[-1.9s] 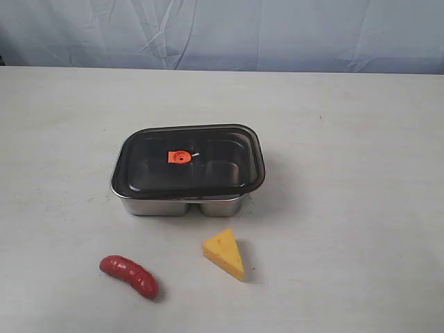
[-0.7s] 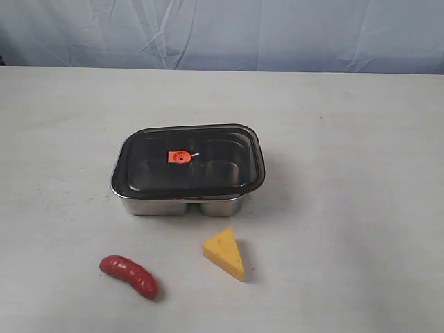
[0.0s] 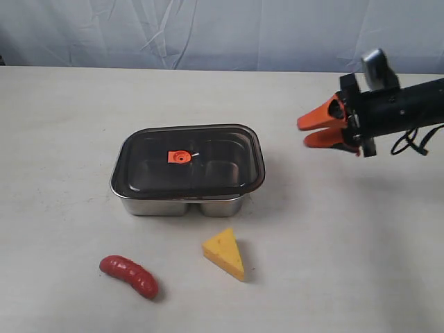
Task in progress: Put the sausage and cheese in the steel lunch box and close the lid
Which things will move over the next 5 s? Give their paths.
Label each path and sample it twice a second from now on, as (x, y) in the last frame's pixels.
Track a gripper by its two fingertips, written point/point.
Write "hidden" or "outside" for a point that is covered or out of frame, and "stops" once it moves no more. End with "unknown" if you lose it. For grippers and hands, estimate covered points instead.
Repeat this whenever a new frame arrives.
tinted lid with orange seal: (188, 161) (188, 161) (188, 160) (190, 155) (191, 150) (216, 109) (241, 67) (360, 67) (343, 105) (325, 144) (331, 169)
robot's right gripper: (297, 124)/(306, 142) (252, 157)/(264, 171) (245, 161)/(256, 173) (245, 164)/(250, 170) (250, 143)/(253, 149) (251, 113)/(253, 119) (262, 50)/(266, 54) (402, 48)/(410, 43) (366, 76)/(373, 67) (343, 140)/(348, 130) (341, 235)/(346, 221)

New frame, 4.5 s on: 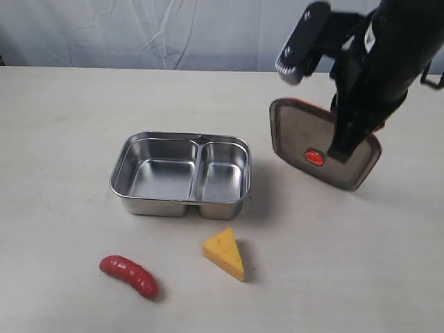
tinted lid with orange seal: (325, 144) (331, 169) (337, 194) (343, 219) stops
robot's left gripper: outside outside outside outside outside outside outside (14, 108)/(15, 108) (82, 183)/(76, 237) (139, 221)/(117, 272) (138, 250)/(111, 294)
robot's right gripper: (343, 140)/(348, 130) (341, 235)/(346, 221) (331, 247)/(331, 247) (301, 204)/(301, 204) (315, 128)/(315, 128) (346, 139)/(346, 139) (350, 137)/(350, 137) (358, 131)/(358, 131) (361, 129)/(361, 129) (369, 138)/(369, 138) (376, 143)/(376, 143)

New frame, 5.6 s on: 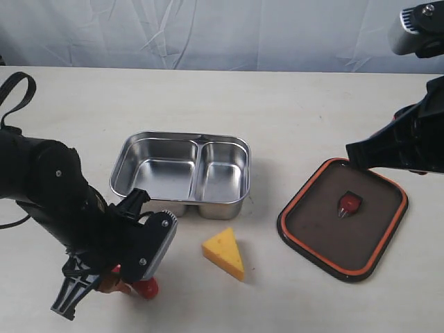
red sausage: (130, 275) (137, 280) (167, 177) (164, 140) (162, 162) hidden hidden hidden hidden hidden hidden
robot's left gripper: (145, 258)/(127, 289) (151, 264)/(137, 288) (173, 169)/(173, 194) (170, 131)/(179, 150) (159, 128)/(179, 153) (190, 169)/(185, 209) (242, 223)/(210, 258) (253, 227)/(222, 256) (250, 258)/(215, 281) (246, 257)/(226, 269) (285, 259)/(264, 271)
robot's right gripper: (377, 143)/(377, 143) (378, 145)/(378, 145) (381, 145)/(381, 145) (378, 148)/(378, 148) (378, 150)/(378, 150) (400, 150)/(400, 150) (406, 146)/(406, 146) (408, 176)/(408, 176) (405, 176)/(405, 176) stops

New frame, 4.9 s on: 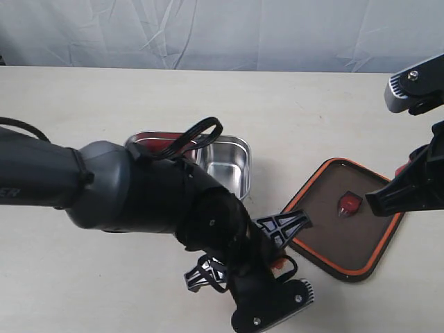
robot's left gripper: (281, 260)/(260, 272) (308, 199)/(292, 218) (261, 146)/(254, 168) (248, 159)/(244, 180) (249, 118)/(252, 159) (213, 108)/(214, 108) (186, 156)/(186, 156) stops
robot's right gripper: (404, 175)/(404, 175) (404, 172)/(404, 172) (438, 139)/(438, 139) outside outside outside (411, 158)/(438, 159) (397, 183)/(421, 185) (396, 180)/(419, 183) (395, 182)/(418, 185) (390, 195)/(413, 198)

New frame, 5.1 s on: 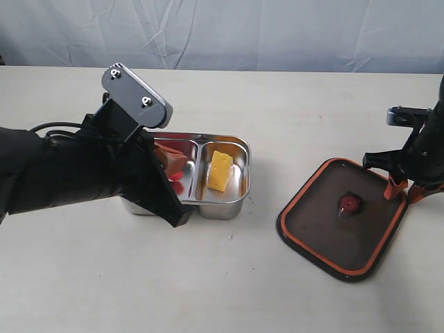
tinted lid with orange seal: (343, 219) (343, 218) (338, 196) (287, 186) (255, 189) (231, 196) (214, 192) (201, 181) (187, 169) (150, 92) (167, 73)
robot's left gripper: (184, 158)/(185, 158) (199, 172)/(199, 172) (207, 191)/(231, 202) (175, 171)/(187, 160) (173, 175)/(186, 166) (169, 179)/(183, 171) (168, 184)/(181, 177) (168, 182)/(173, 180) (164, 170)/(170, 170) (126, 69)/(134, 72) (139, 62)/(144, 74)
robot's right gripper: (389, 199)/(412, 201) (397, 202)/(406, 203) (400, 176)/(410, 176) (329, 149)/(337, 149) (299, 154)/(307, 153) (278, 153)/(286, 152) (250, 153)/(258, 151) (248, 142)/(260, 140) (289, 88)/(316, 82) (387, 38)/(420, 35) (388, 37)/(421, 35)

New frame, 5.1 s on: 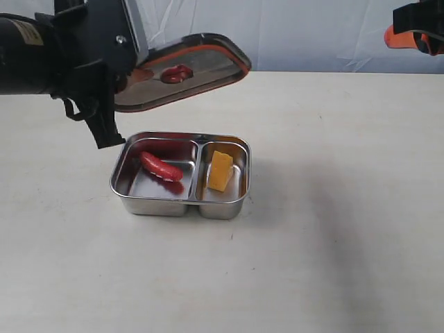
tinted lid with orange seal: (173, 74) (168, 97) (163, 120) (168, 138) (180, 152) (187, 160) stops
robot's left gripper: (148, 61)/(151, 74) (150, 116)/(148, 128) (154, 100)/(155, 111) (171, 131)/(172, 142) (191, 149)/(191, 159) (195, 171)/(195, 181) (194, 178)/(194, 189) (194, 180)/(194, 191) (194, 181)/(194, 194) (192, 177)/(193, 200) (189, 174)/(191, 198)
robot's right gripper: (388, 37)/(421, 35) (388, 37)/(421, 35) (388, 38)/(421, 35) (388, 39)/(420, 36) (387, 40)/(420, 37) (387, 41)/(419, 38) (386, 42)/(419, 40) (384, 46)/(416, 44) (384, 46)/(416, 44) (383, 51)/(415, 48) (383, 51)/(415, 49)

